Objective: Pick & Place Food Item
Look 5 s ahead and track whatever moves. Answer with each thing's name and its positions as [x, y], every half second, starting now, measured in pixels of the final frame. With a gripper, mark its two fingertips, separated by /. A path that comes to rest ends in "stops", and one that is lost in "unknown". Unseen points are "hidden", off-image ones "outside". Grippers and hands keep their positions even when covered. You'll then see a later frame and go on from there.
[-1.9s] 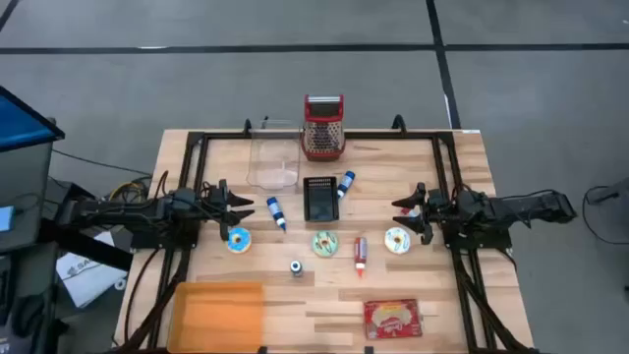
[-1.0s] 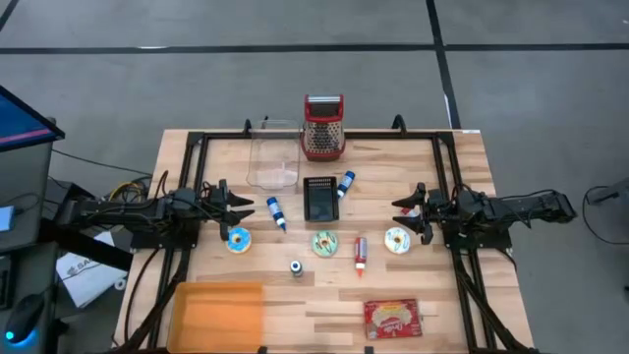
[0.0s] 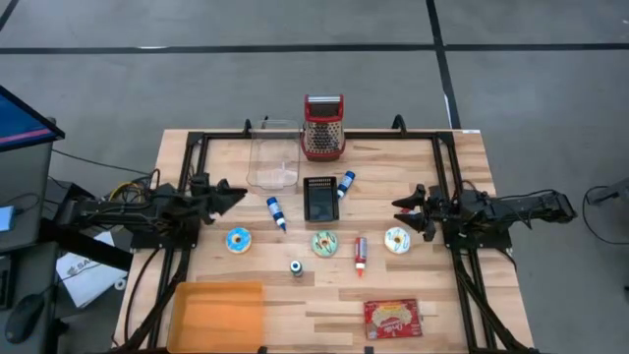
red cracker box: [393, 319] [393, 319] [393, 319] [393, 319] [393, 319] [392, 322] [389, 321] [384, 319] [340, 256] [331, 216] [321, 207]
robot's left gripper: [247, 189]/[244, 193] [238, 190]/[232, 194] [234, 197]/[226, 201] [236, 194]/[229, 198] [236, 192]/[228, 194] [234, 191]/[225, 193] [234, 191]/[225, 193] [232, 195]/[223, 196] [269, 197]/[264, 203] [290, 191]/[286, 206] [304, 197]/[300, 210]
robot's right gripper: [394, 214]/[392, 203] [409, 197]/[401, 192] [413, 222]/[402, 225] [408, 309]/[412, 301] [399, 304]/[405, 294] [401, 316]/[406, 306] [403, 308]/[404, 305] [398, 308]/[398, 308] [358, 241]/[358, 241] [353, 211]/[353, 211] [340, 202]/[340, 202]

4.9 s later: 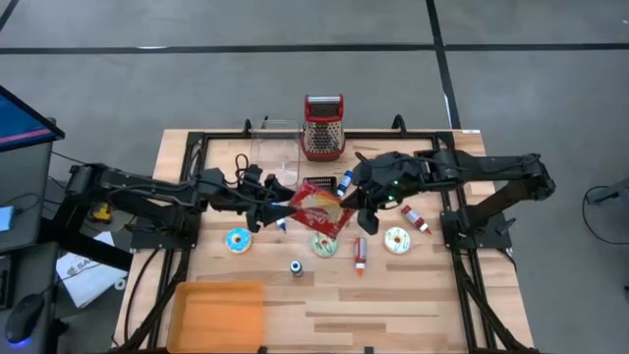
red cracker box: [321, 208] [320, 201] [319, 203] [274, 251] [220, 297] [223, 311] [223, 320] stops
robot's left gripper: [302, 196]/[297, 210] [306, 187]/[306, 194] [304, 191]/[304, 191] [277, 224]/[277, 224] [218, 286]/[218, 286] [227, 301]/[227, 301] [224, 309]/[224, 310] [219, 288]/[222, 301] [231, 228]/[234, 240] [237, 205]/[246, 216] [219, 213]/[230, 225]
robot's right gripper: [341, 204]/[341, 204] [340, 199]/[340, 199] [336, 208]/[337, 200] [347, 189]/[352, 174] [354, 195]/[358, 181] [351, 201]/[355, 186] [352, 206]/[356, 191] [353, 209]/[356, 194] [348, 219]/[354, 203] [358, 217]/[366, 203] [362, 221]/[371, 207]

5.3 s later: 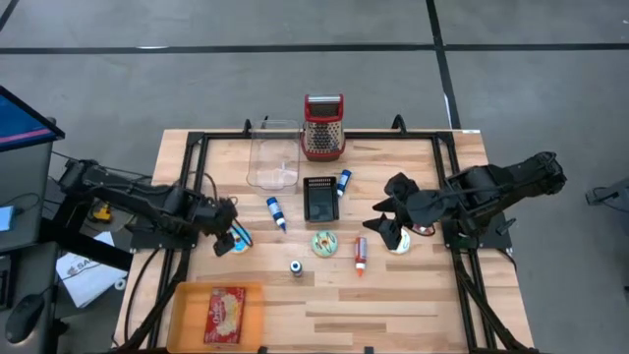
blue frosted donut: [238, 240] [238, 240] [238, 240] [238, 240] [238, 240] [238, 240] [238, 240] [238, 240] [238, 240] [241, 243] [266, 242]
robot's left gripper: [227, 226]/[235, 241] [228, 225]/[235, 240] [233, 226]/[240, 240] [235, 240]/[239, 252] [242, 250]/[241, 265] [241, 243]/[242, 257] [238, 242]/[240, 258] [238, 240]/[240, 255] [239, 244]/[241, 254] [242, 249]/[243, 253] [268, 247]/[268, 251]

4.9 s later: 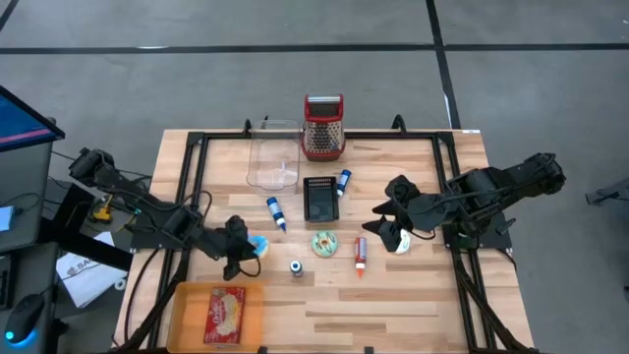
blue frosted donut: [257, 247] [303, 224] [324, 215] [323, 212] [323, 212] [323, 212] [322, 215] stops
robot's left gripper: [260, 251]/[260, 255] [303, 230]/[303, 235] [324, 218]/[323, 223] [322, 214]/[321, 221] [321, 215]/[321, 222] [322, 215]/[320, 223] [322, 213]/[320, 223] [328, 206]/[326, 217] [312, 232]/[306, 242] [324, 254]/[319, 268] [334, 255]/[330, 269]
robot's right gripper: [363, 226]/[373, 212] [364, 226]/[373, 212] [368, 235]/[377, 220] [368, 235]/[377, 220] [368, 234]/[377, 220] [368, 235]/[377, 220] [368, 235]/[377, 220] [368, 235]/[378, 220] [381, 230]/[393, 216] [387, 226]/[400, 212] [388, 231]/[400, 217]

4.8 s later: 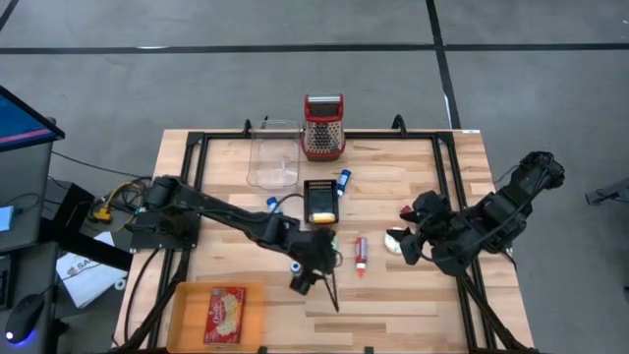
green frosted donut: [324, 243] [324, 243] [324, 243] [324, 243] [324, 243] [324, 243] [324, 243] [324, 243] [323, 240] [323, 216] [323, 199]
robot's left gripper: [334, 262]/[328, 276] [326, 256]/[323, 270] [327, 249]/[326, 262] [328, 243]/[327, 258] [328, 248]/[327, 262] [324, 245]/[324, 259] [326, 249]/[326, 261] [327, 250]/[327, 259] [333, 247]/[333, 256] [324, 210]/[325, 219] [321, 203]/[321, 210]

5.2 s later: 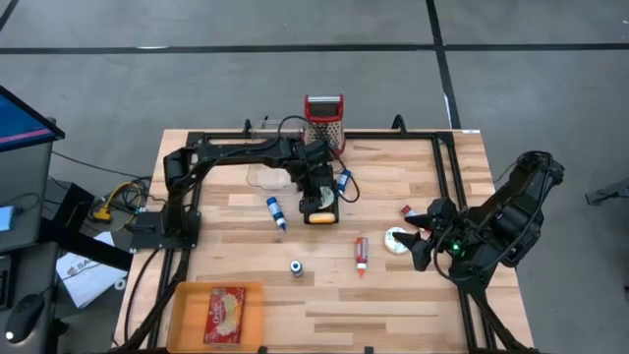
robot's left gripper: [321, 201]/[321, 207] [323, 203]/[322, 209] [323, 203]/[322, 211] [323, 201]/[322, 211] [323, 183]/[324, 195] [290, 173]/[292, 190] [277, 184]/[279, 203] stops
robot's right gripper: [393, 233]/[405, 219] [393, 234]/[405, 220] [393, 234]/[404, 220] [393, 234]/[405, 220] [398, 236]/[412, 225] [390, 246]/[403, 235] [390, 250]/[402, 240] [385, 255]/[397, 243] [386, 247]/[397, 237] [387, 246]/[393, 241] [365, 229]/[369, 225]

